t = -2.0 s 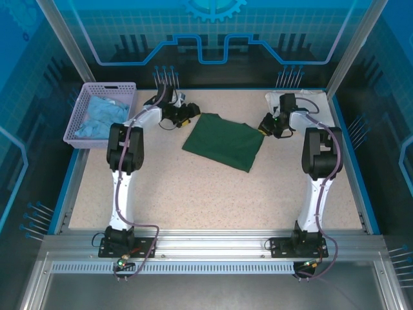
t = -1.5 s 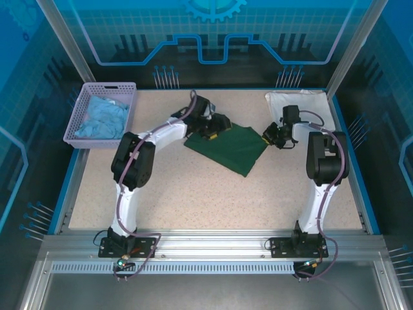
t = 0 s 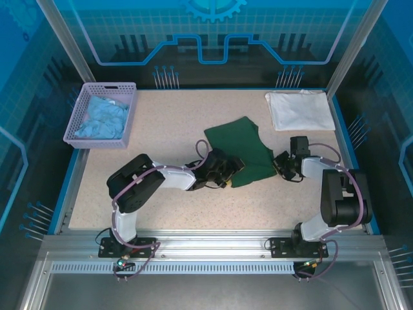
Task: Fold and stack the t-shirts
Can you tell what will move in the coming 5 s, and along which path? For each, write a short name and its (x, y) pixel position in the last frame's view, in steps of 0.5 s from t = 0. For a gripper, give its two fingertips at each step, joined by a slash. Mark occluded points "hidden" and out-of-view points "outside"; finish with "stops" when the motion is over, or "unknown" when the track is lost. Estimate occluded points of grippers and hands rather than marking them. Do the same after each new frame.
dark green t-shirt: (240, 151) (244, 154) (256, 161) (256, 161) (233, 155) (210, 148) (194, 145) stops
robot's left gripper: (232, 178)/(242, 167) (229, 178)/(235, 173) (224, 176)/(232, 170) (230, 159)/(242, 153) (254, 171)/(264, 169) (228, 194)/(239, 192) (215, 157)/(227, 151) (195, 156)/(205, 151) (206, 128)/(214, 123) (206, 140)/(215, 134) (209, 141)/(219, 134)
robot's right gripper: (275, 166)/(275, 166) (278, 158)/(278, 158) (280, 187)/(281, 189) (289, 170)/(297, 181) (281, 175)/(287, 181) (259, 160)/(262, 162) (227, 143)/(232, 145) (214, 146)/(219, 149) (215, 156)/(221, 159) (216, 159)/(216, 159) (217, 170)/(218, 170)

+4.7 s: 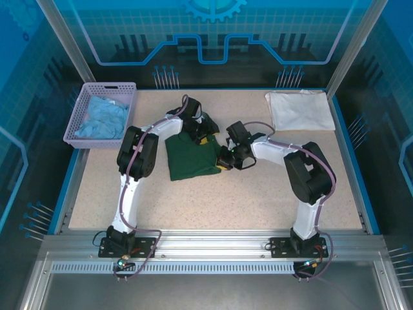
dark green t-shirt: (192, 146) (193, 147) (193, 147) (193, 147) (192, 147) (199, 149) (211, 153) (213, 157) (216, 165) (217, 169) (217, 169)
robot's left gripper: (208, 141)/(217, 134) (208, 140)/(221, 131) (202, 148)/(209, 142) (200, 174)/(207, 168) (186, 166)/(194, 160) (182, 184)/(192, 176) (195, 145)/(206, 139) (206, 181)/(219, 175) (226, 190)/(236, 180) (198, 168)/(209, 156) (186, 160)/(199, 151)
robot's right gripper: (218, 166)/(218, 166) (218, 169)/(225, 172) (219, 161)/(219, 161) (219, 168)/(219, 169) (206, 164)/(206, 164) (221, 169)/(223, 170) (242, 165)/(254, 172) (235, 186)/(250, 197) (239, 184)/(253, 196) (239, 184)/(252, 194) (239, 185)/(250, 194)

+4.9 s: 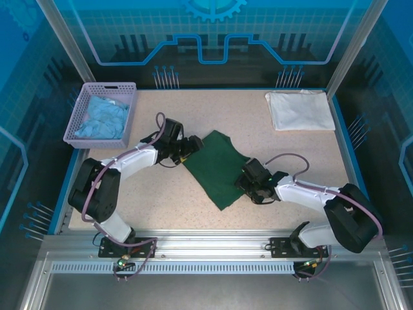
dark green t-shirt: (217, 169) (217, 169) (218, 162) (220, 149) (223, 137) (238, 128) (254, 119) (268, 111) (278, 107) (288, 103) (295, 105)
robot's left gripper: (187, 156)/(201, 147) (178, 164)/(192, 156) stops
robot's right gripper: (239, 184)/(250, 194) (235, 186)/(246, 194) (238, 182)/(240, 183) (242, 155)/(243, 156) (247, 128)/(248, 128) (258, 105)/(259, 105) (268, 97)/(268, 97) (288, 96)/(288, 96) (294, 90)/(295, 90) (305, 86)/(306, 86) (318, 85)/(318, 85)

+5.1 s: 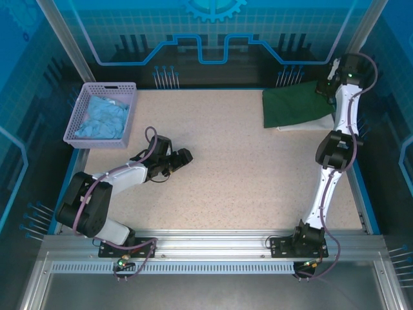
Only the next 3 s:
robot's left gripper: (176, 166)/(189, 158) (172, 164)/(189, 155) (135, 130)/(158, 122) (116, 161)/(138, 153) (129, 148)/(150, 145) (133, 145)/(154, 144) (133, 145)/(154, 144)
robot's right gripper: (317, 90)/(319, 91) (321, 98)/(338, 108) (279, 119)/(302, 123) (272, 149)/(294, 150) (268, 146)/(289, 144) stops

